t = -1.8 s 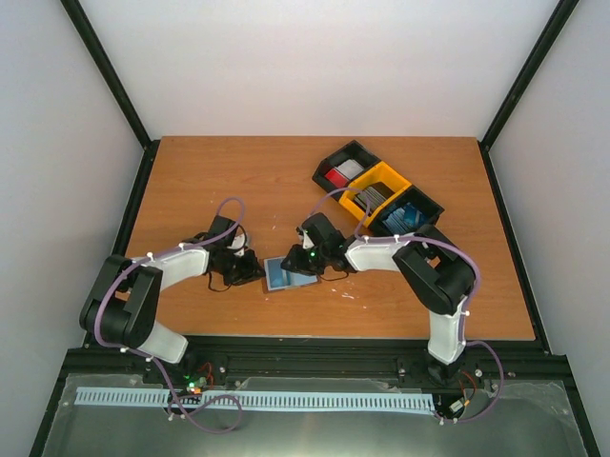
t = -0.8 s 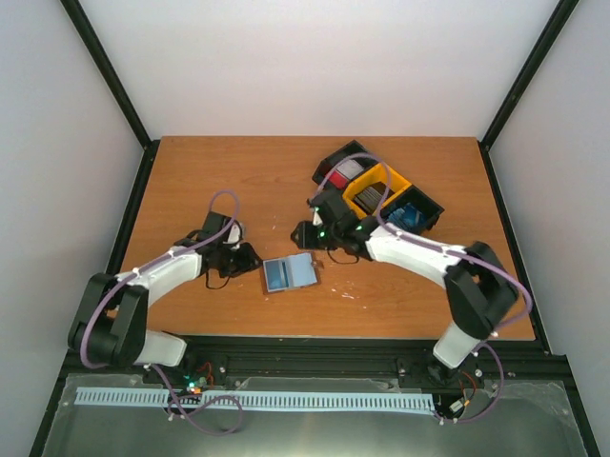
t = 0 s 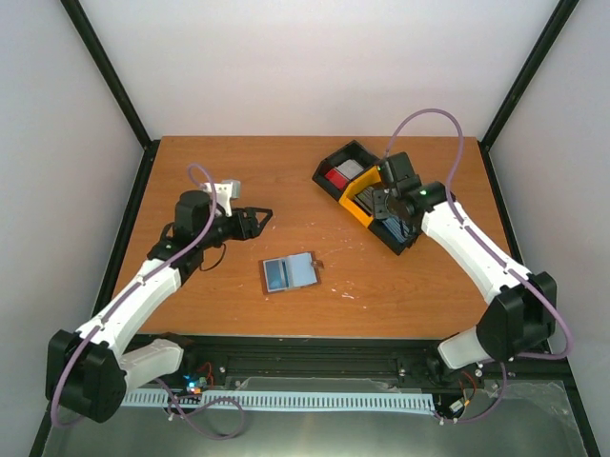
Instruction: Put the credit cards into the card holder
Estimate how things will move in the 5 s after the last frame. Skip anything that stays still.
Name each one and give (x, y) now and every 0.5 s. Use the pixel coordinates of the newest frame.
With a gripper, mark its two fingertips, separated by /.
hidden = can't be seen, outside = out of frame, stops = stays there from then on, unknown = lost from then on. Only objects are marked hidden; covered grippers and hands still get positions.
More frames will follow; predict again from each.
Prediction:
blue credit card: hidden hidden hidden hidden hidden hidden hidden (358, 169) (324, 168) (299, 173) (285, 186)
robot's left gripper: (253, 212)/(271, 212) (258, 224)/(271, 226) (258, 229)/(270, 231) (256, 230)/(268, 232) (255, 230)/(268, 231) (255, 231)/(268, 232) (255, 230)/(268, 231) (256, 214)/(274, 215) (266, 183)/(278, 189) (276, 180)/(276, 181) (276, 181)/(276, 181)
robot's right gripper: (378, 202)/(404, 199) (359, 221)/(383, 216) (390, 222)/(406, 217) (398, 219)/(410, 214) (401, 221)/(412, 216) (410, 223)/(414, 221) (411, 214)/(412, 214) (385, 189)/(386, 189) (329, 181)/(329, 181) (302, 186)/(303, 186) (287, 195)/(287, 196)

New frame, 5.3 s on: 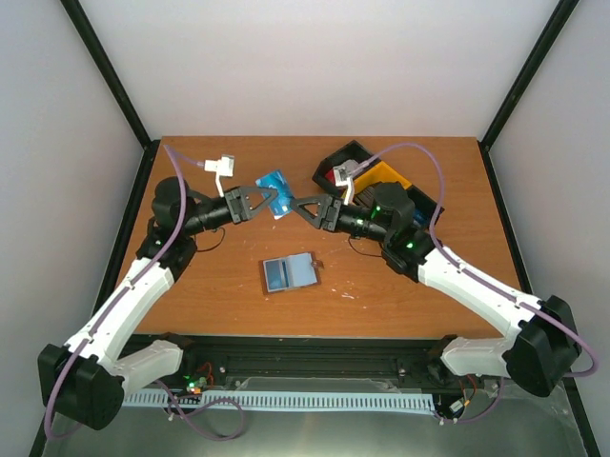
brown card holder with clear sleeves: (290, 272) (290, 272) (290, 272) (292, 271) (290, 272) (286, 275) (282, 277) (278, 276) (277, 275) (275, 274) (274, 281)
blue credit card: (275, 194) (275, 269) (277, 271) (282, 268) (283, 269) (278, 272) (274, 278) (268, 277) (267, 275) (268, 273) (270, 279)
robot's left gripper: (276, 192)/(276, 192) (275, 268)/(275, 268) (279, 270)/(279, 270) (285, 265)/(285, 265) (287, 266)/(287, 266) (281, 272)/(281, 272) (276, 278)/(276, 278) (268, 273)/(268, 273) (267, 274)/(267, 274) (271, 269)/(271, 269) (274, 274)/(274, 274)
robot's right gripper: (291, 202)/(298, 204) (303, 253)/(319, 257) (310, 262)/(326, 262) (309, 270)/(324, 269) (309, 272)/(318, 272) (307, 272)/(316, 272) (302, 274)/(310, 274) (301, 274)/(309, 275) (296, 275)/(307, 275) stops

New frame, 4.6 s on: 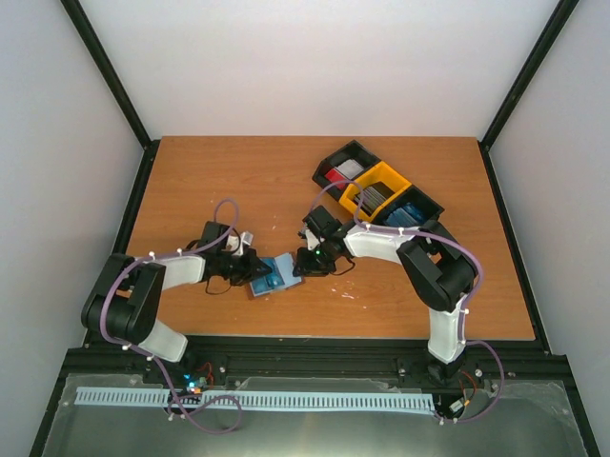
brown card holder with clear sleeves: (274, 274) (274, 283) (271, 288) (266, 292) (264, 295) (263, 296) (263, 296) (263, 295) (262, 294) (264, 290) (265, 285)
blue credit card: (269, 273) (270, 281) (269, 286) (265, 291) (262, 293) (261, 293) (263, 292) (264, 290) (265, 288) (269, 284) (272, 280)
robot's left gripper: (270, 270)/(270, 270) (274, 277)/(274, 277) (270, 283)/(274, 278) (262, 292)/(272, 281) (255, 295)/(269, 280) (251, 301)/(265, 287) (259, 299)/(264, 293) (262, 296)/(267, 290) (262, 293)/(269, 286) (266, 290)/(275, 281) (245, 293)/(263, 281)
robot's right gripper: (294, 275)/(303, 275) (293, 275)/(302, 276) (292, 276)/(298, 276) (292, 276)/(298, 276) (289, 277)/(295, 277) (288, 277)/(294, 278) (286, 282)/(289, 282) (286, 282)/(289, 282) (286, 282)/(289, 282) (290, 281)/(294, 281) (299, 264)/(310, 264)

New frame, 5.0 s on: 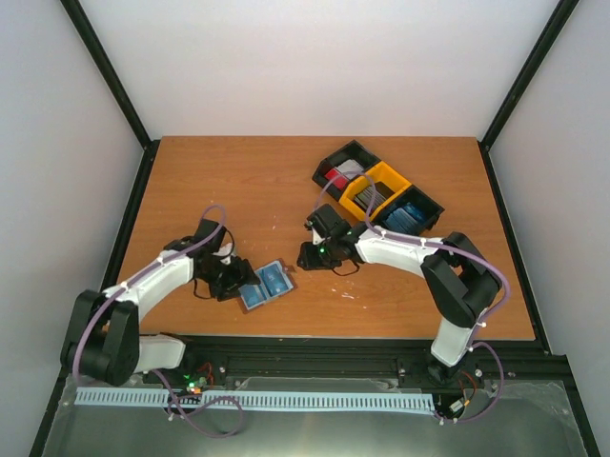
brown card holder with clear sleeves: (265, 285) (265, 286) (267, 285) (270, 284) (272, 283) (272, 283) (273, 282) (276, 280) (278, 279) (283, 275) (283, 274)
blue credit card: (273, 280) (274, 281) (276, 280) (276, 279) (276, 278) (273, 277) (277, 278) (277, 276) (277, 273) (281, 271) (276, 275)
robot's right gripper: (298, 263)/(309, 263) (272, 274)/(284, 272) (277, 278)/(286, 276) (274, 281)/(285, 279) (270, 280)/(282, 278) (269, 282)/(277, 282) (278, 279)/(283, 278) (272, 280)/(275, 279) (279, 275)/(280, 274) (285, 269)/(287, 268) (266, 277)/(279, 272)

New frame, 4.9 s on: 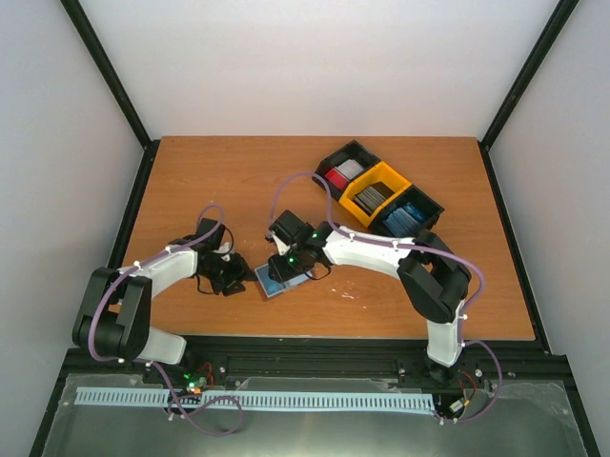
joined black and yellow card bins: (377, 196) (377, 196) (377, 196) (377, 196) (377, 197) (371, 201) (366, 204) stops
robot's left gripper: (245, 288)/(256, 278) (236, 278)/(249, 269) (238, 247)/(253, 236) (244, 223)/(262, 215) (241, 206)/(261, 200) (242, 205)/(263, 200) (243, 207)/(263, 202) (244, 211)/(263, 207) stops
robot's right gripper: (270, 276)/(282, 271) (263, 277)/(275, 273) (354, 205)/(371, 204) (409, 204)/(428, 206) (435, 189)/(454, 195) (418, 192)/(435, 195) (414, 200)/(432, 203) (386, 221)/(401, 221) (383, 227)/(397, 227) stops

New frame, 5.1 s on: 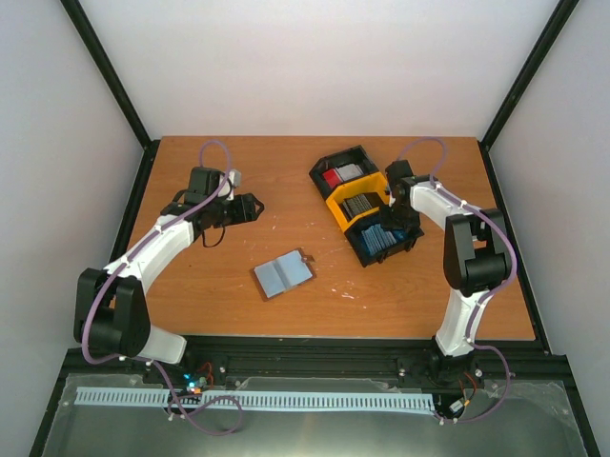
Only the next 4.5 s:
robot's left gripper: (242, 211)/(262, 206) (242, 211)/(262, 206) (242, 211)/(262, 206) (242, 211)/(262, 206) (242, 211)/(262, 206) (242, 211)/(262, 206) (243, 211)/(263, 207) (254, 207)/(273, 204) (279, 209)/(296, 206) (277, 208)/(294, 206)
robot's right gripper: (386, 229)/(399, 228) (388, 228)/(401, 228) (390, 228)/(403, 228) (397, 225)/(408, 224) (406, 223)/(411, 222) (409, 226)/(413, 225) (408, 227)/(410, 227) (407, 220)/(410, 220) (398, 224)/(409, 223) (396, 221)/(406, 221)

